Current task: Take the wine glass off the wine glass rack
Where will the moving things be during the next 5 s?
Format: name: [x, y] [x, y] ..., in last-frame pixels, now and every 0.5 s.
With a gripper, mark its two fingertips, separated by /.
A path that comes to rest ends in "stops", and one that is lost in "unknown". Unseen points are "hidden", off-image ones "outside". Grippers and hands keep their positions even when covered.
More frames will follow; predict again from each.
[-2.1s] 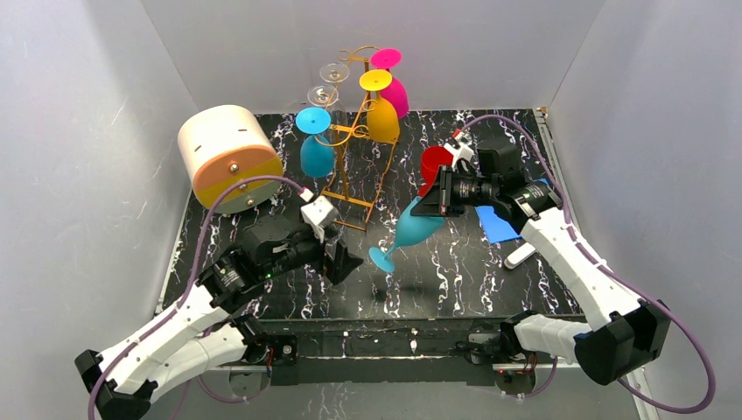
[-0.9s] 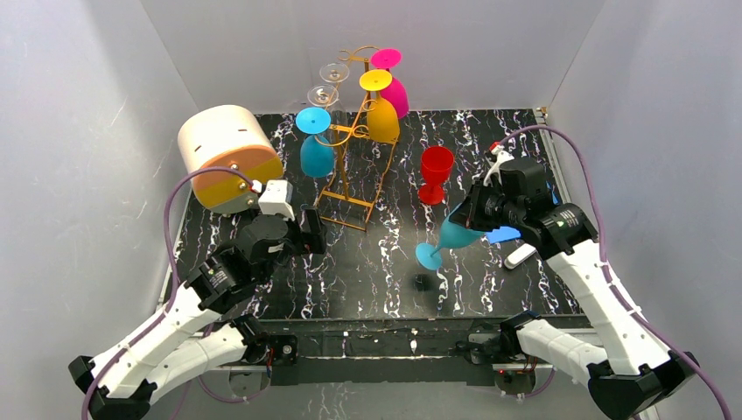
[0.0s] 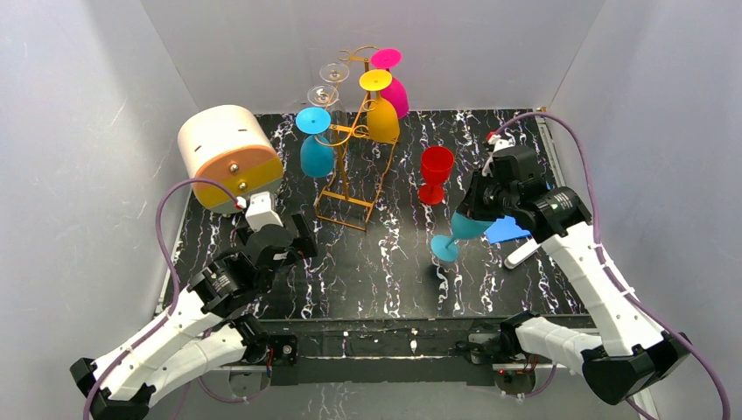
teal wine glass: [467, 226] [472, 203] [474, 184] [467, 176] [463, 171] [464, 169] stops
robot's right gripper: [459, 209]/[459, 209] [466, 191]/[466, 191] [462, 172]/[462, 172] [461, 161]/[461, 161] [457, 158]/[457, 158] [456, 155]/[459, 155] [455, 144]/[461, 144] [447, 131]/[457, 132] [415, 96]/[424, 102] [391, 74]/[396, 82] [387, 73]/[391, 79]

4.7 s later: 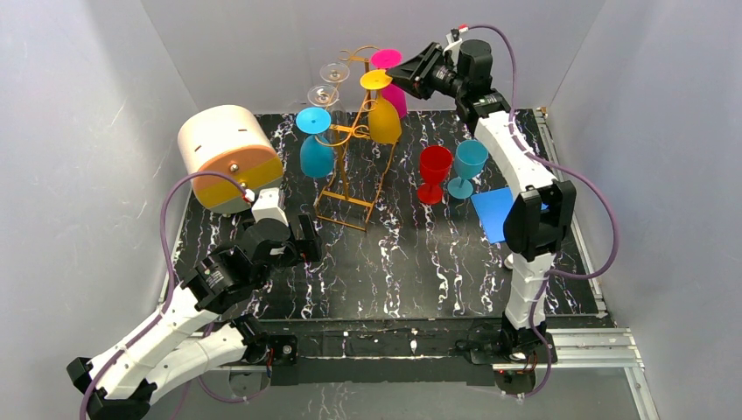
yellow wine glass: [381, 109] [377, 107] [373, 104] [375, 102] [380, 101] [384, 102] [385, 105] [392, 103] [393, 128] [384, 174] [375, 215]
robot's left gripper: [284, 241]/[321, 237] [283, 241]/[320, 237] [283, 240]/[320, 236] [283, 240]/[320, 236] [284, 240]/[321, 236] [285, 240]/[322, 236] [285, 239]/[322, 235] [285, 239]/[322, 235] [286, 237]/[323, 232] [294, 231]/[330, 227] [322, 226]/[350, 231]
robot's right gripper: [387, 72]/[391, 78] [388, 78]/[389, 80] [388, 78]/[389, 80] [388, 78]/[388, 78] [390, 79]/[390, 79] [399, 76]/[399, 76] [399, 79]/[399, 79] [405, 78]/[405, 78] [405, 118]/[405, 118] [390, 180]/[390, 180] [384, 214]/[384, 214]

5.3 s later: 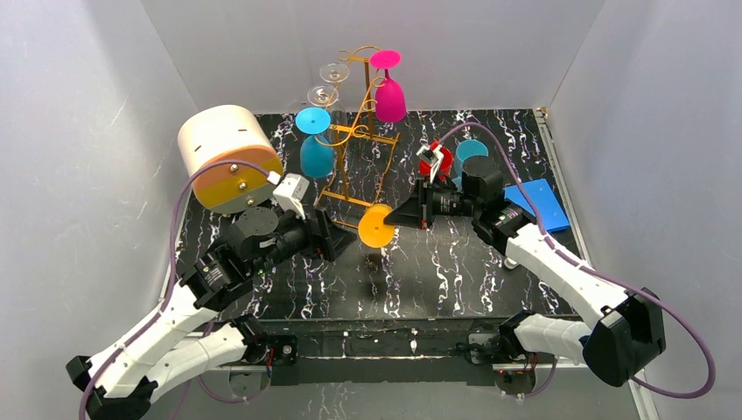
robot's left gripper: [333, 227]/[355, 233] [367, 238]/[373, 240] [370, 238]/[371, 238] [376, 242]/[377, 243] [376, 240]/[381, 245] [381, 242]/[390, 248] [389, 236]/[392, 238] [390, 241]/[392, 243] [390, 240]/[393, 241] [392, 238]/[393, 239] [388, 243]/[388, 243]

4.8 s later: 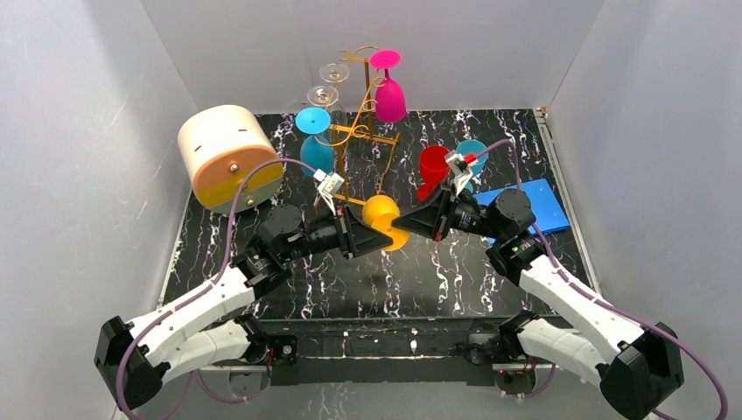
yellow wine glass: [384, 220] [375, 220] [367, 230] [359, 228] [358, 232] [374, 251] [383, 258] stops
robot's left gripper: [392, 239]/[393, 239] [384, 245]/[384, 245] [374, 261]/[374, 262] [359, 263]/[360, 264] [359, 280]/[359, 282] [364, 297]/[363, 299] stops
robot's right gripper: [392, 219]/[392, 219] [391, 219]/[393, 213] [399, 203]/[410, 199] [396, 204]/[412, 207] [391, 204]/[408, 209] [385, 213]/[394, 218] [386, 223]/[388, 228] stops

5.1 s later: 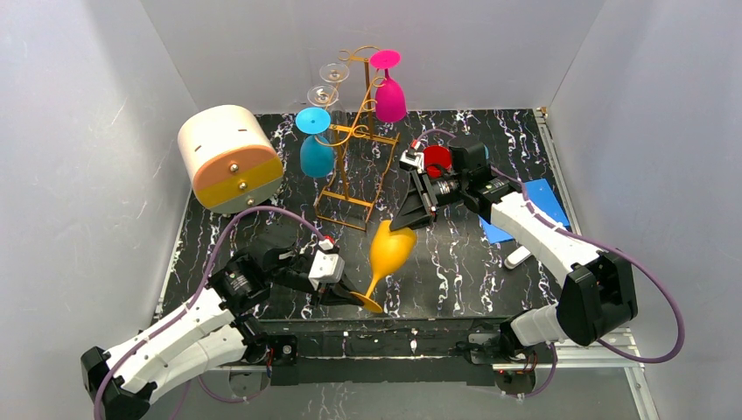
yellow wine glass: [388, 260] [388, 259] [392, 258] [391, 253] [394, 239] [407, 222] [421, 217] [424, 208] [407, 193] [401, 185] [399, 182]
robot's left gripper: [365, 299]/[365, 301] [365, 299]/[364, 301] [367, 297]/[366, 299] [366, 289]/[365, 298] [364, 272]/[363, 303] [335, 232]/[356, 267] [310, 224]/[343, 240] [308, 227]/[342, 241] [302, 228]/[337, 241] [295, 224]/[331, 237] [288, 226]/[324, 239]
robot's right gripper: [389, 228]/[389, 230] [390, 228]/[390, 232] [393, 232]/[393, 232] [394, 233]/[394, 233] [390, 229]/[390, 229] [395, 218]/[395, 218] [411, 210]/[411, 210] [421, 203]/[421, 203] [403, 192]/[403, 192] [389, 184]/[389, 184] [383, 184]/[383, 184]

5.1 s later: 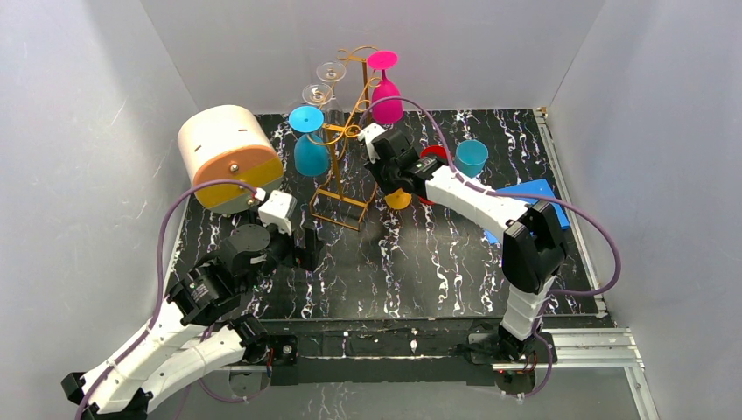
robot's right gripper: [383, 182]/[383, 182] [387, 182]/[387, 182] [388, 184]/[388, 184] [388, 186]/[391, 184] [387, 182]/[394, 178] [394, 151]/[413, 143] [415, 101]/[435, 103] [401, 61]/[414, 72] [393, 55]/[401, 63] stops

